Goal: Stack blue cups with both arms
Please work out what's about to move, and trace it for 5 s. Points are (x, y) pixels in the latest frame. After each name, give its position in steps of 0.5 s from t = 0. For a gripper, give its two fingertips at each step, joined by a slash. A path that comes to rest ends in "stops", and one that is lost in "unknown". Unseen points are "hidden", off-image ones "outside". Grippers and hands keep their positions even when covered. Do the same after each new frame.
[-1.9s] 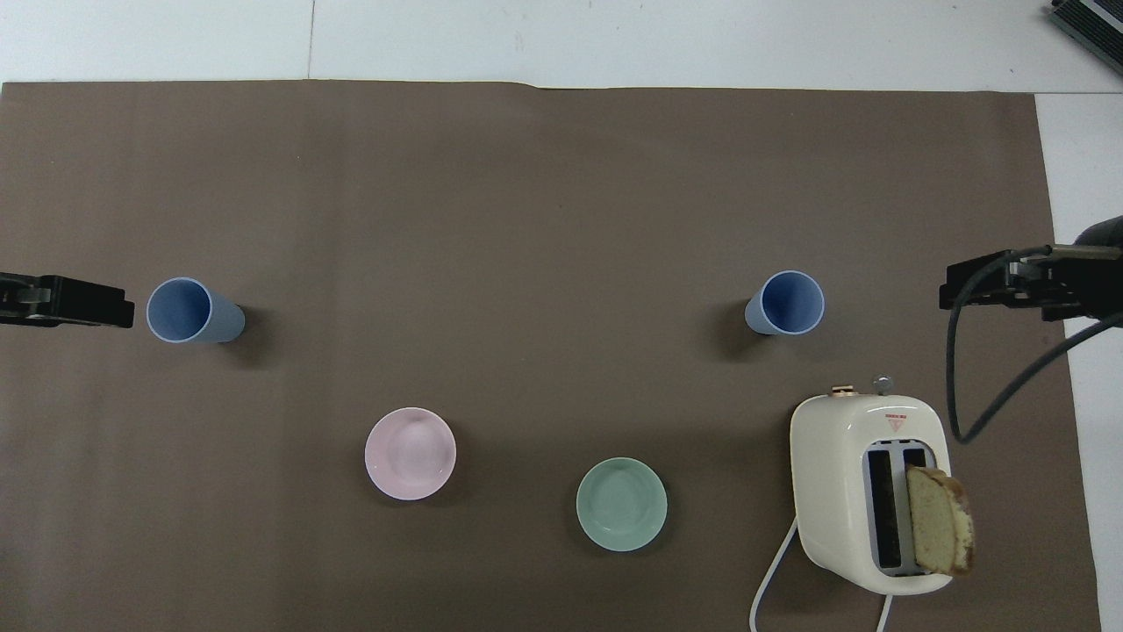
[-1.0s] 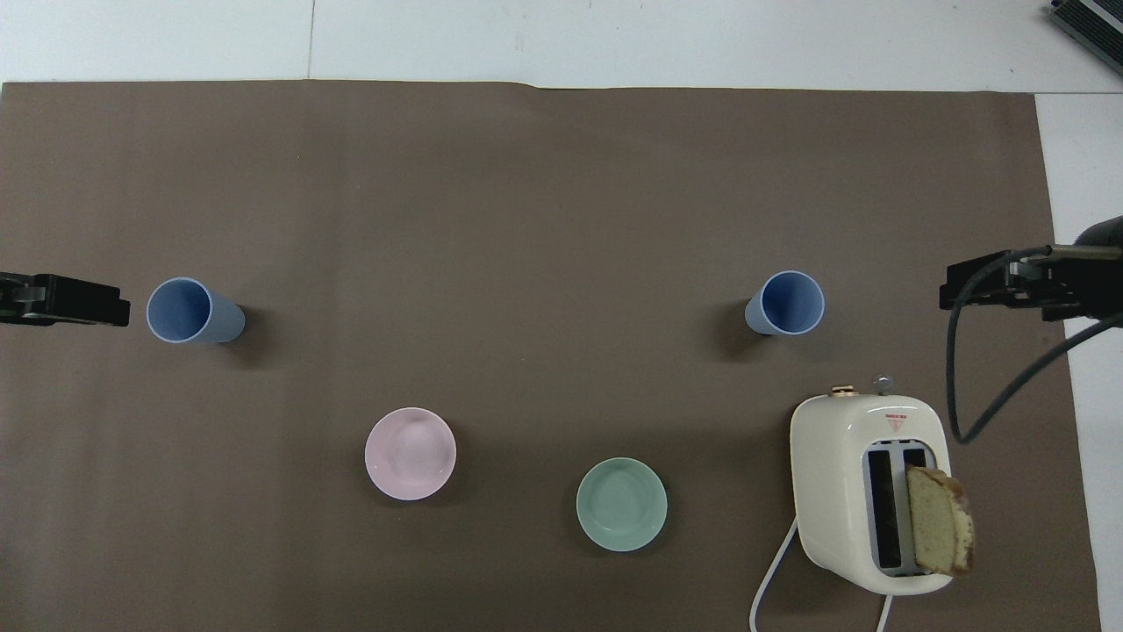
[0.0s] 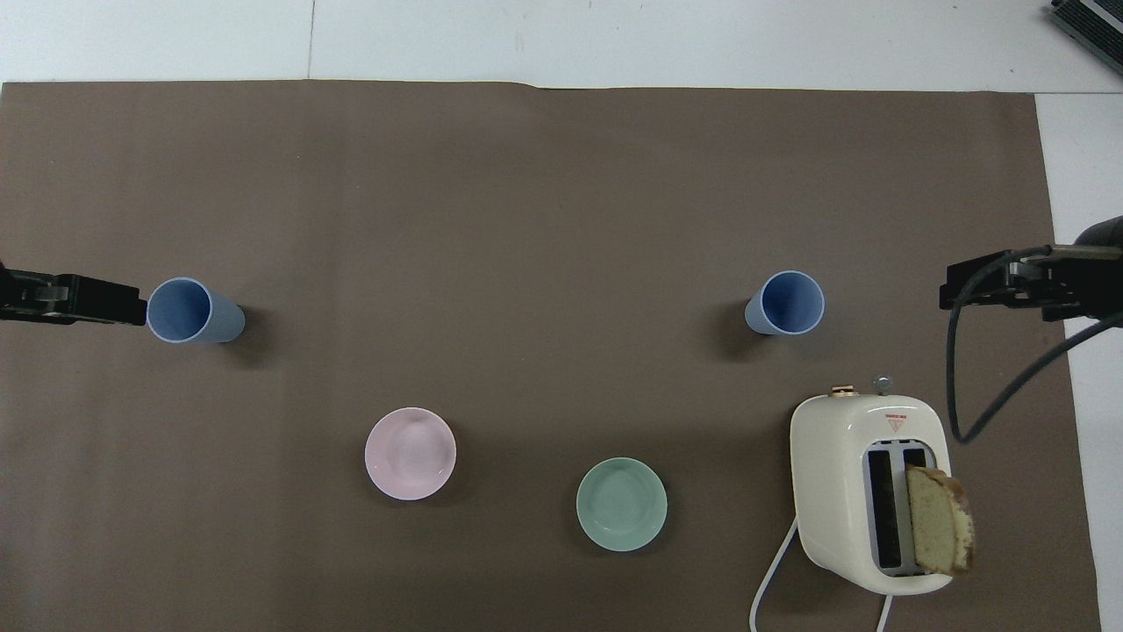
blue cup: (193, 311) (193, 311) (193, 311) (193, 311) (193, 311) (193, 311) (186, 291) (187, 195) (359, 192) (488, 238) (514, 269)
robot's left gripper: (135, 310)/(31, 308) (132, 311)/(28, 309) (113, 285)/(21, 294) (136, 276)/(61, 297) (174, 288)/(110, 311) (179, 300)/(135, 317) (151, 294)/(148, 296) (132, 197)/(128, 199) (325, 198)/(322, 200) (461, 240)/(458, 241) (489, 271)/(486, 272)

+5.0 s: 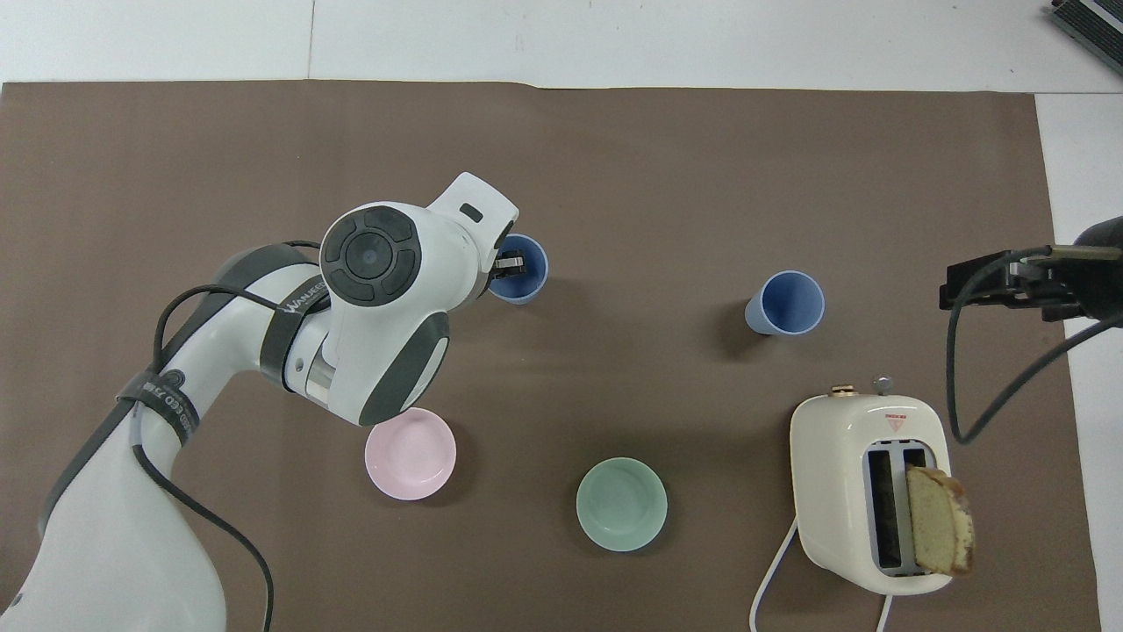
blue cup: (786, 304) (786, 304) (786, 304) (786, 304) (786, 304) (786, 304) (786, 304) (783, 301) (776, 280) (750, 255) (656, 244)
robot's left gripper: (488, 269)/(484, 270) (493, 274)/(487, 275) (507, 269)/(470, 276) (444, 212)/(375, 233) (330, 223)/(248, 240) (217, 259)/(127, 261) (113, 300)/(6, 294) (95, 302)/outside (85, 306)/outside (85, 306)/outside (91, 291)/outside
robot's right gripper: (1044, 308)/(947, 298) (1044, 309)/(947, 298) (1041, 310)/(944, 300) (984, 296)/(899, 287) (909, 288)/(839, 280) (873, 292)/(807, 285) (858, 300)/(795, 294) (820, 304)/(794, 302) (812, 296)/(809, 296) (789, 256)/(786, 257) (689, 247)/(686, 247)

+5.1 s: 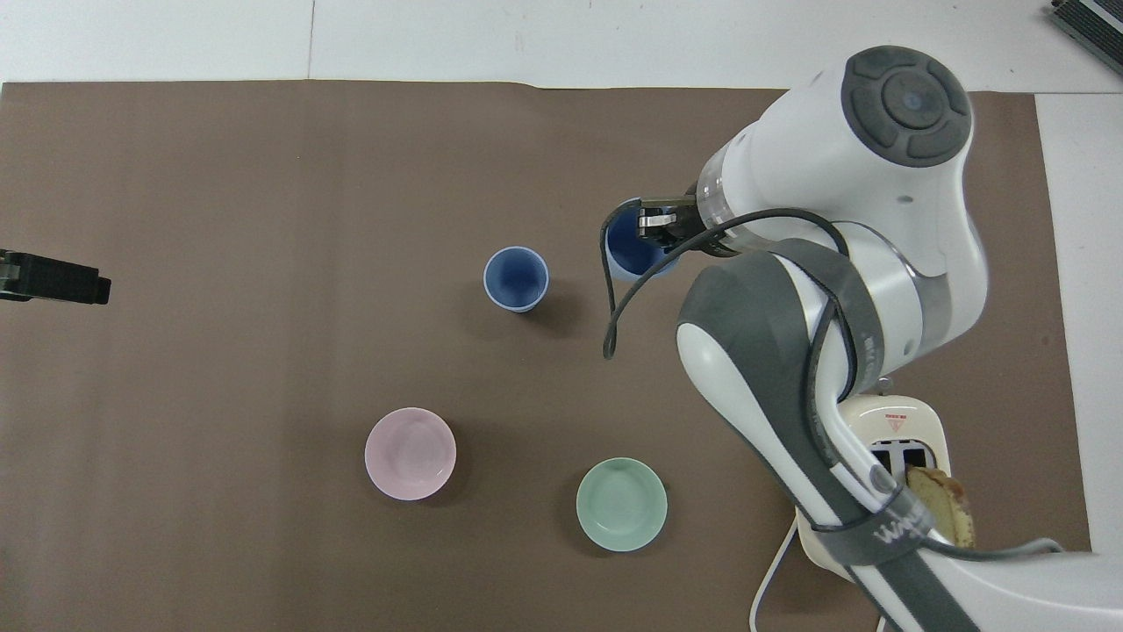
blue cup: (640, 241) (554, 254) (521, 258) (516, 261) (518, 267) (518, 269) stops
robot's right gripper: (673, 245)/(669, 245) (583, 261)/(579, 261) (558, 260)/(555, 260) (553, 264)/(550, 264) (557, 268)/(553, 268) (556, 271)/(552, 271) (551, 270)/(547, 270) (561, 271)/(535, 268) (598, 267)/(529, 261) (767, 216)/(689, 232) (904, 207)/(815, 221)

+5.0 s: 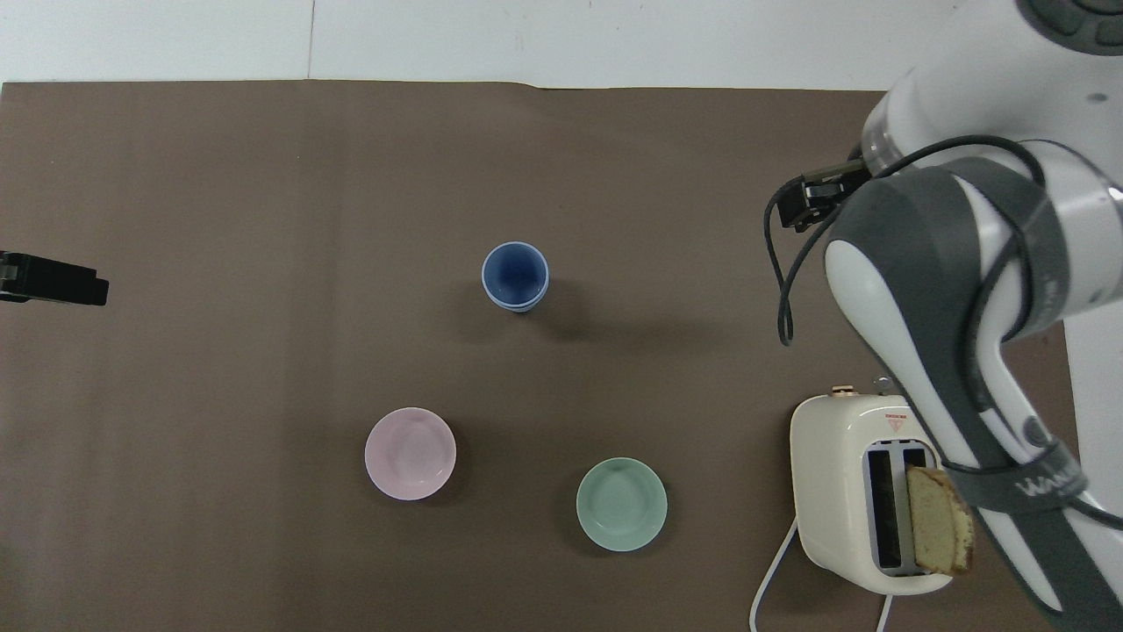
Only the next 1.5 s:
robot's right gripper: (891, 206)/(803, 222) (978, 229)/(882, 233) (1041, 255)/(936, 256) (1063, 281)/(954, 278)

